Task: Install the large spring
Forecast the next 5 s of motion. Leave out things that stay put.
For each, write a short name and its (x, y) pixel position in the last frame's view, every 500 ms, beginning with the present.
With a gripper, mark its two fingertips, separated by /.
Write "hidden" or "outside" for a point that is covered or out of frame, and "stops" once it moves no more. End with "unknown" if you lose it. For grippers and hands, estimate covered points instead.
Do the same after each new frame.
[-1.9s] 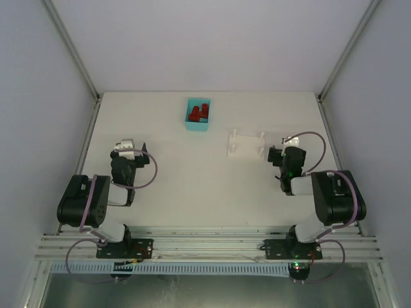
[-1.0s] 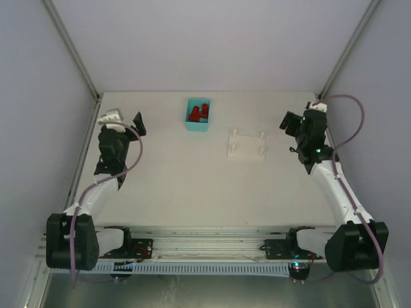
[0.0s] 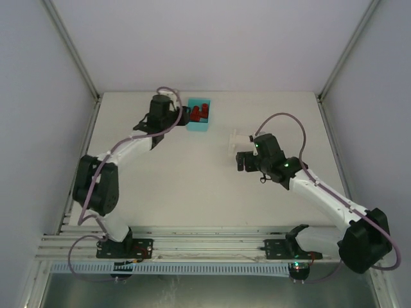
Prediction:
large red spring: (205, 110) (205, 110) (205, 110) (205, 111) hidden hidden (201, 109) (199, 107) (203, 115) (206, 118) (211, 120)
robot's left gripper: (178, 110)/(190, 109) (194, 103)/(202, 104) (199, 108)/(207, 110) (199, 106)/(207, 108) (202, 105)/(209, 107) (202, 106)/(208, 108) (199, 99)/(205, 101) (196, 106)/(202, 107) (198, 110)/(204, 112) (204, 116)/(210, 120) (210, 118)/(216, 123)
robot's right gripper: (237, 158)/(260, 155) (250, 153)/(275, 153) (251, 153)/(276, 153) (252, 152)/(277, 152) (253, 152)/(278, 152) (254, 152)/(279, 152) (251, 154)/(276, 154) (240, 152)/(263, 153) (226, 133)/(241, 140) (225, 117)/(227, 133) (218, 108)/(216, 124)

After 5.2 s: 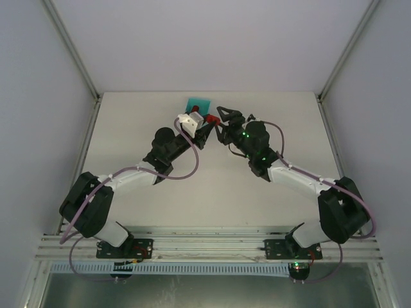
large red spring: (213, 120) (213, 118) (213, 118) (227, 123) hidden hidden hidden hidden hidden hidden hidden
robot's left gripper: (210, 116)/(216, 122) (210, 114)/(217, 120) (209, 116)/(215, 122) (192, 120)/(212, 134) (168, 134)/(191, 140) (166, 154)/(187, 160) (169, 154)/(190, 161) stops
robot's right gripper: (218, 107)/(215, 121) (217, 105)/(212, 120) (217, 110)/(214, 116) (231, 114)/(230, 120) (248, 128)/(254, 132) (274, 134)/(281, 136) (268, 130)/(276, 131) (267, 119)/(274, 120) (266, 118)/(273, 119) (264, 118)/(271, 119) (263, 121)/(270, 122)

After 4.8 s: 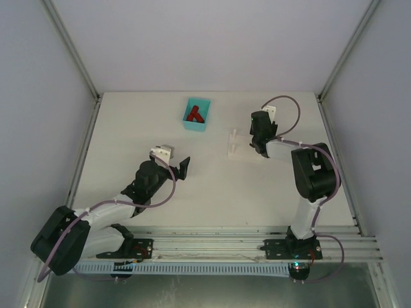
robot's left gripper: (168, 150)/(189, 158) (168, 151)/(189, 159) (167, 151)/(189, 159) (166, 151)/(188, 159) (165, 151)/(187, 158) (165, 151)/(187, 158) (162, 151)/(184, 157) (161, 127)/(175, 127) (185, 104)/(191, 105) (193, 105)/(198, 106) (193, 112)/(198, 113)
robot's right gripper: (262, 120)/(269, 122) (262, 121)/(269, 123) (261, 124)/(269, 126) (260, 129)/(269, 132) (262, 131)/(269, 134) (262, 136)/(272, 139) (261, 130)/(279, 135) (247, 147)/(271, 149) (255, 161)/(279, 162) (253, 167)/(277, 168) (252, 167)/(276, 168)

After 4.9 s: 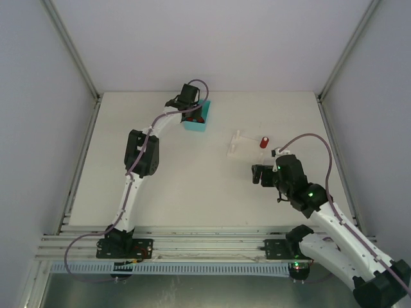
red spring: (198, 117) (198, 118) (198, 119) (198, 119) (197, 119) (196, 119) hidden hidden hidden (205, 117) (212, 126)
red spring: (193, 114) hidden hidden (189, 117) hidden hidden hidden (187, 121) hidden hidden (187, 121)
robot's left gripper: (193, 111)/(198, 112) (190, 116)/(195, 117) (186, 116)/(192, 117) (185, 114)/(193, 115) (189, 113)/(198, 115) (189, 112)/(198, 114) (189, 112)/(196, 113) (193, 110)/(199, 111) (195, 97)/(201, 98) (202, 117)/(208, 121) (211, 125)/(216, 130)
robot's right gripper: (252, 167)/(276, 168) (252, 168)/(276, 168) (252, 167)/(276, 167) (251, 166)/(275, 167) (251, 167)/(275, 167) (251, 167)/(275, 167) (252, 166)/(275, 167) (251, 165)/(275, 166) (248, 155)/(271, 157) (227, 131)/(243, 136) (212, 119)/(223, 126)

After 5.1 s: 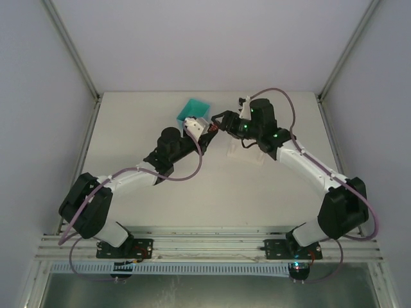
red spring: (213, 128) (214, 126) (217, 132) hidden hidden hidden hidden hidden (238, 134) stops
robot's left gripper: (212, 126)/(217, 131) (212, 125)/(218, 131) (204, 126)/(222, 141) (184, 141)/(205, 150) (185, 150)/(204, 163) (184, 147)/(204, 161) (184, 147)/(203, 160) (183, 146)/(203, 159) (179, 145)/(200, 156) (174, 144)/(196, 153) (176, 132)/(195, 135)
robot's right gripper: (212, 119)/(220, 125) (212, 120)/(216, 123) (217, 124)/(222, 126) (233, 122)/(240, 122) (236, 124)/(243, 123) (236, 119)/(243, 119) (235, 123)/(242, 123) (234, 126)/(242, 126) (237, 121)/(256, 123) (256, 147)/(281, 150) (258, 166)/(282, 168)

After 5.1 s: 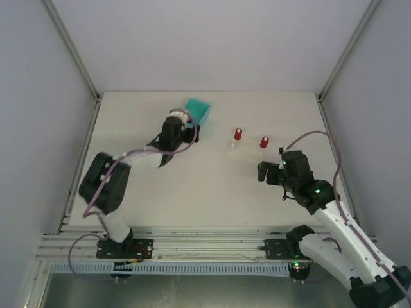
red spring: (187, 121) (187, 121) hidden hidden hidden hidden (191, 107) (201, 104) (216, 102) (223, 104) (224, 105)
robot's left gripper: (181, 124)/(199, 126) (181, 92)/(190, 92) (183, 106)/(190, 107) (185, 118)/(192, 120) (185, 120)/(193, 122) (187, 120)/(193, 122) (190, 112)/(196, 114) (197, 93)/(203, 93) (216, 89)/(222, 90) (226, 97)/(231, 97) (226, 99)/(231, 98)
robot's right gripper: (259, 166)/(283, 169) (271, 156)/(297, 164) (270, 164)/(297, 171) (271, 166)/(298, 173) (270, 164)/(297, 169) (269, 161)/(297, 166) (270, 161)/(297, 166) (261, 150)/(286, 155) (235, 126)/(252, 127) (220, 112)/(235, 109) (220, 111)/(227, 108)

